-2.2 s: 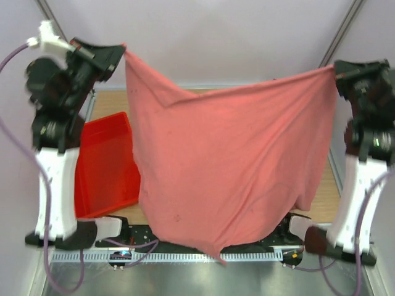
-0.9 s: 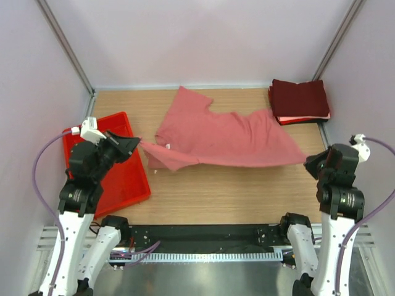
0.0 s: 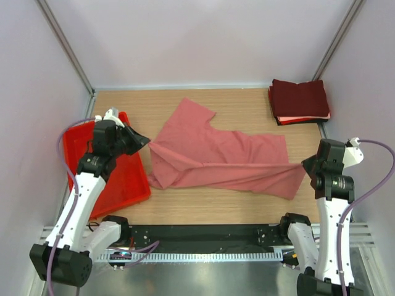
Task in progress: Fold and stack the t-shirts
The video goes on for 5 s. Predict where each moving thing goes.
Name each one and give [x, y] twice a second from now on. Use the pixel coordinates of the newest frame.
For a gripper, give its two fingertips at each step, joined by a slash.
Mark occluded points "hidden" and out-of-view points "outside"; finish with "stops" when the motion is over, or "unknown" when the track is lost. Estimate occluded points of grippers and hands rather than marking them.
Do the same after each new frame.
pink t-shirt: [220, 154] [223, 148] [219, 127] [225, 144] [229, 105] [235, 70] [228, 98] [221, 117] [222, 126] [223, 132] [223, 134]
robot's left gripper: [148, 139]/[148, 139] [144, 112]/[144, 112] [109, 100]/[109, 100] [103, 84]/[103, 84] [133, 15]/[133, 15] [118, 17]/[118, 17] [144, 103]/[144, 103] [142, 120]/[142, 120] [139, 130]/[139, 130] [141, 138]/[141, 138] [147, 145]/[147, 145]
robot's right gripper: [310, 163]/[310, 163] [318, 141]/[318, 141] [351, 125]/[351, 125] [368, 121]/[368, 121] [313, 23]/[313, 23] [336, 22]/[336, 22] [297, 114]/[297, 114] [292, 149]/[292, 149] [302, 166]/[302, 166] [304, 178]/[304, 178] [301, 180]/[301, 180]

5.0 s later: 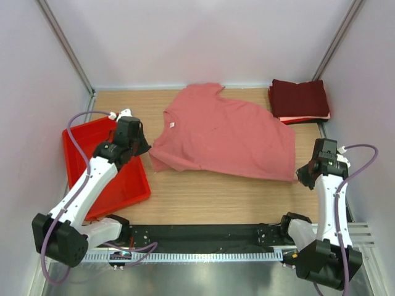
robot's left gripper: [147, 145]/[147, 145] [153, 140]/[153, 140] [159, 136]/[159, 136] [159, 134]/[159, 134] [163, 126]/[163, 126] [161, 126]/[170, 125] [168, 158]/[179, 158] [168, 162]/[177, 162] [162, 160]/[167, 160] [164, 153]/[171, 152] [163, 161]/[170, 160]
robot's right gripper: [301, 180]/[301, 180] [299, 179]/[299, 179] [297, 173]/[297, 173] [298, 168]/[298, 168] [299, 166]/[299, 166] [297, 161]/[302, 168] [293, 175]/[298, 182] [298, 179]/[300, 182] [305, 182]/[305, 182] [292, 170]/[296, 177] [294, 178]/[295, 179]

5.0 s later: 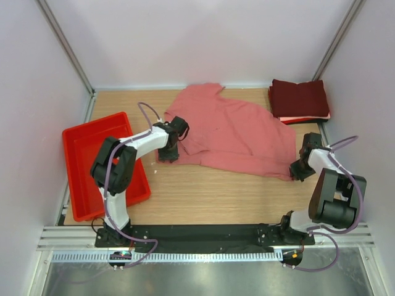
robot's left gripper: [164, 161]/[170, 161] [156, 164]/[164, 164] [166, 135]/[178, 132] [171, 136]/[183, 133] [172, 139]/[184, 135] [174, 138]/[186, 135] [180, 136]/[180, 136] [175, 136]/[179, 135] [175, 136]/[180, 135] [178, 133]/[178, 133] [180, 131]/[180, 131]
robot's right gripper: [294, 178]/[294, 179] [299, 181]/[300, 181] [298, 162]/[303, 168] [292, 159]/[297, 164] [292, 159]/[296, 164] [292, 159]/[295, 164] [294, 163]/[294, 163] [295, 163]/[295, 163] [295, 163]/[295, 163] [295, 162]/[295, 162] [292, 164]/[296, 168]

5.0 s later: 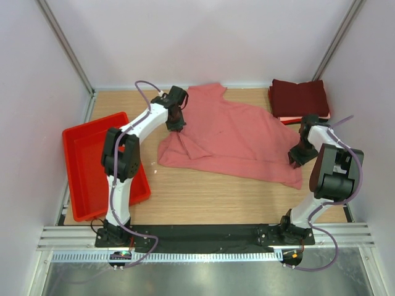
robot's left gripper: [179, 131]/[179, 131] [182, 133]/[182, 133] [182, 131]/[182, 131] [179, 127]/[179, 127] [175, 121]/[175, 121] [176, 113]/[176, 113] [176, 117]/[176, 117] [176, 111]/[181, 111] [178, 135]/[185, 135] [167, 154]/[173, 154] [159, 161]/[165, 161]
robot's right gripper: [292, 164]/[295, 168] [296, 165]/[299, 169] [297, 168]/[298, 169] [298, 170]/[299, 170] [301, 165]/[301, 166] [302, 155]/[303, 155] [299, 151]/[299, 152] [302, 148]/[305, 151] [287, 164]/[291, 169] [290, 173]/[294, 177] [295, 175]/[299, 180]

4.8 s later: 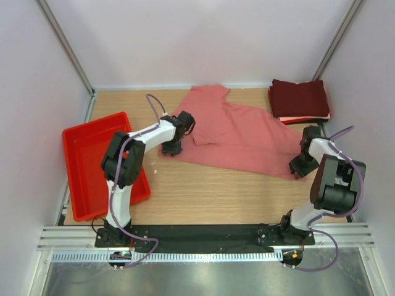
robot's left gripper: [165, 155]/[171, 155] [155, 163]/[162, 163] [173, 162]/[179, 161] [156, 147]/[163, 145] [134, 141]/[142, 138] stops
robot's right gripper: [294, 174]/[298, 179] [297, 181]/[301, 186] [279, 150]/[286, 155] [214, 124]/[223, 124] [195, 137]/[200, 134] [199, 144]/[204, 141] [200, 145]/[205, 143] [199, 148]/[204, 147] [204, 147]/[204, 147] [206, 142]/[206, 142] [217, 132]/[217, 132]

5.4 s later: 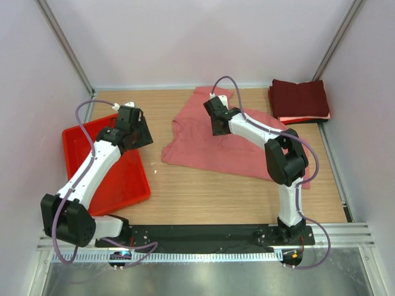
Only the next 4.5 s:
pink t-shirt: [235, 139] [235, 139] [232, 140] [228, 143] [224, 146] stops
robot's left gripper: [142, 143]/[152, 140] [173, 153]/[180, 154] [165, 164]/[171, 164] [156, 177]/[165, 178] [179, 139]/[189, 139] [187, 150]/[196, 150] [207, 148]/[215, 147] [224, 152]/[232, 152] stops
robot's right gripper: [218, 132]/[223, 132] [239, 134]/[244, 135] [265, 138]/[269, 139] [277, 148]/[282, 150] [290, 139]/[297, 147] [287, 134]/[293, 140] [284, 134]/[289, 138] [281, 134]/[281, 134] [287, 126]/[289, 127] [277, 138]/[279, 139]

